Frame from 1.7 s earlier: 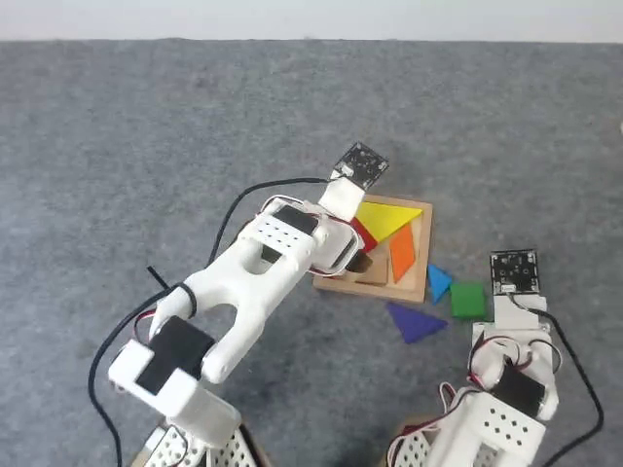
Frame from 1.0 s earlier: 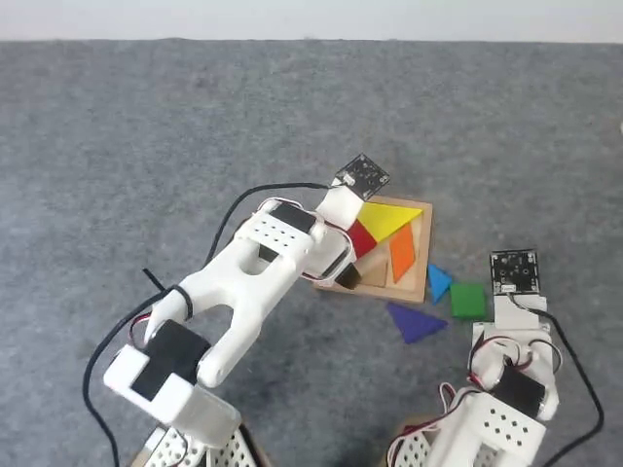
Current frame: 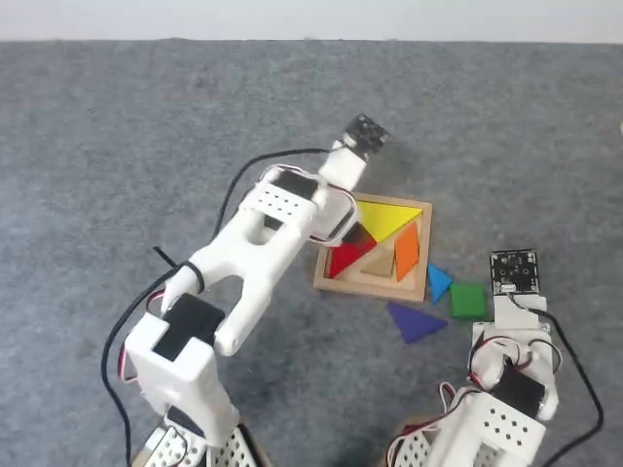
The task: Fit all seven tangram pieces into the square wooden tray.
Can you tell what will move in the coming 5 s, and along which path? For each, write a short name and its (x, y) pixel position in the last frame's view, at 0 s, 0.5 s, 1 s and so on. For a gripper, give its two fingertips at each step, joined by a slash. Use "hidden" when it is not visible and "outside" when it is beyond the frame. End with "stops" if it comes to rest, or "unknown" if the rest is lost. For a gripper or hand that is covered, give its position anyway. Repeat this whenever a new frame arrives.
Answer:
square wooden tray: (374, 246) (374, 246) (374, 246) (376, 257) stops
large red triangle: (348, 240) hidden hidden hidden hidden hidden (347, 256) hidden (347, 256) stops
large yellow triangle: (380, 217) hidden hidden hidden hidden hidden (380, 233) stops
small brown triangle: (381, 267) hidden hidden hidden hidden hidden hidden (530, 73) stops
left gripper: (337, 223)/(362, 239) (358, 241)/(379, 259) (373, 255)/(387, 272) (381, 269)/(395, 289) (381, 272)/(394, 290) (374, 270)/(384, 289) (349, 269)/(348, 288) (359, 265)/(351, 283) (327, 199)/(331, 211) (250, 187)/(277, 201) (211, 227)/(241, 240)
right gripper: (499, 322)/(515, 322) (498, 321)/(513, 320) (496, 320)/(512, 319) (496, 320)/(512, 319) (496, 320)/(512, 319) (496, 320)/(512, 319) (496, 320)/(512, 319) (496, 320)/(511, 319) (494, 319)/(509, 319) (473, 317)/(489, 314) (460, 314)/(476, 310)

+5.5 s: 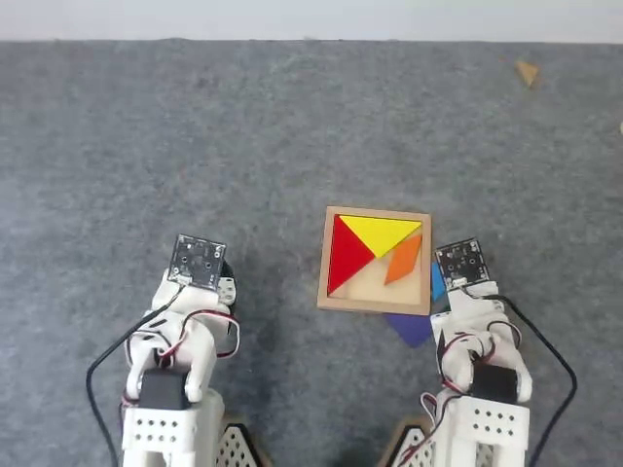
small brown triangle: (528, 73) (528, 73) (528, 73) (482, 123) (436, 172) hidden hidden hidden hidden hidden (494, 308)
left gripper: (205, 260)/(225, 265) (210, 292)/(229, 299) stops
right gripper: (460, 310)/(476, 306) (459, 312)/(475, 308) (459, 312)/(475, 308) (459, 312)/(475, 308) (459, 312)/(475, 308) (459, 312)/(475, 308) (459, 312)/(475, 308) (459, 312)/(475, 308) (469, 308)/(485, 305) (452, 289)/(467, 285) (425, 265)/(439, 260)

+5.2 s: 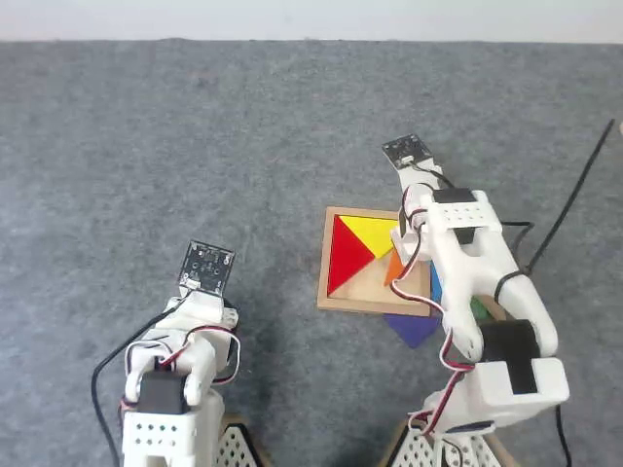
small brown triangle: (494, 308) (494, 308) (494, 308) hidden hidden hidden hidden hidden hidden (501, 321) (501, 331)
green square: (469, 302) (469, 302) hidden (469, 302) (469, 302) (469, 302) (469, 302) (472, 289) (476, 283) stops
right gripper: (415, 255)/(428, 250) (412, 254)/(426, 249) (429, 243)/(442, 238) (449, 249)/(464, 244) (480, 294)/(500, 290) (484, 304)/(508, 299) (481, 325)/(506, 317) (483, 314)/(507, 307) (492, 310)/(514, 305) (501, 314)/(525, 310) (508, 322)/(532, 320)

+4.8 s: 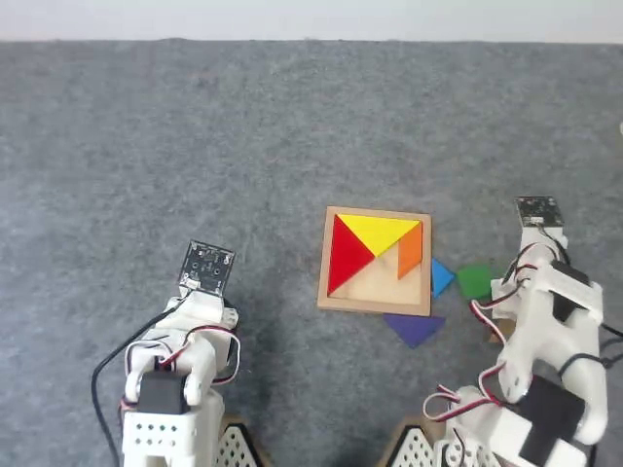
green square: (475, 282) (475, 282) (475, 282) (475, 282) (473, 279) (469, 271) hidden hidden hidden (475, 269) (475, 269)
right gripper: (510, 319)/(533, 318) (504, 325)/(529, 324) (497, 331)/(524, 329) (495, 331)/(520, 329) (494, 314)/(515, 313) (461, 279)/(482, 276) (414, 269)/(436, 264) (397, 274)/(418, 268) (392, 277)/(413, 270) (378, 279)/(398, 271) (372, 278)/(394, 269)

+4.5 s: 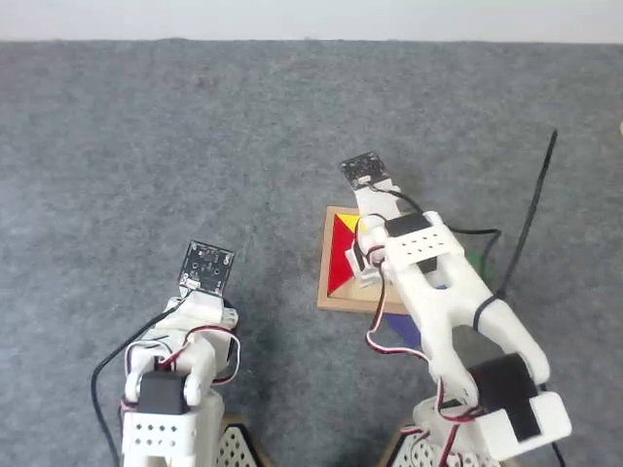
green square: (475, 269) (475, 269) hidden hidden hidden hidden hidden hidden hidden (519, 275) hidden
right gripper: (378, 279)/(398, 271) (372, 278)/(394, 269) (393, 266)/(419, 260) (390, 274)/(411, 269) (401, 270)/(420, 265) (434, 277)/(454, 271) (454, 281)/(479, 272) (468, 278)/(497, 264) (490, 273)/(525, 263) (506, 271)/(543, 278) (506, 280)/(540, 288)

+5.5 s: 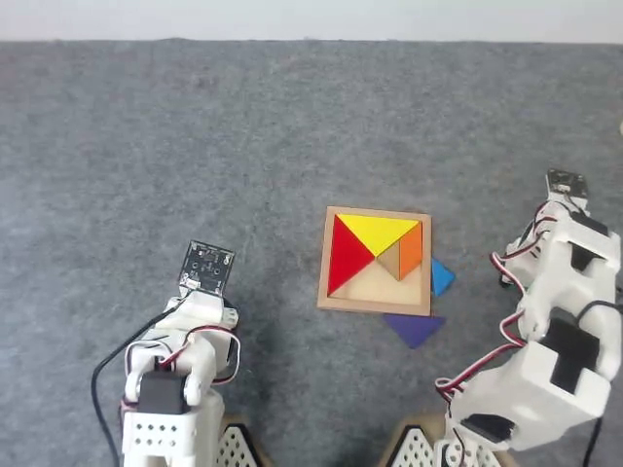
small blue triangle: (441, 277) (441, 277) (441, 277) hidden hidden hidden hidden hidden hidden hidden (455, 281)
right gripper: (505, 281)/(539, 289) (461, 246)/(496, 241) (362, 297)/(386, 270) (360, 298)/(384, 272) (360, 297)/(387, 267) (362, 294)/(389, 266) (422, 291)/(452, 275) (432, 289)/(462, 277) (437, 286)/(465, 276) (436, 280)/(463, 268) (435, 276)/(461, 262)

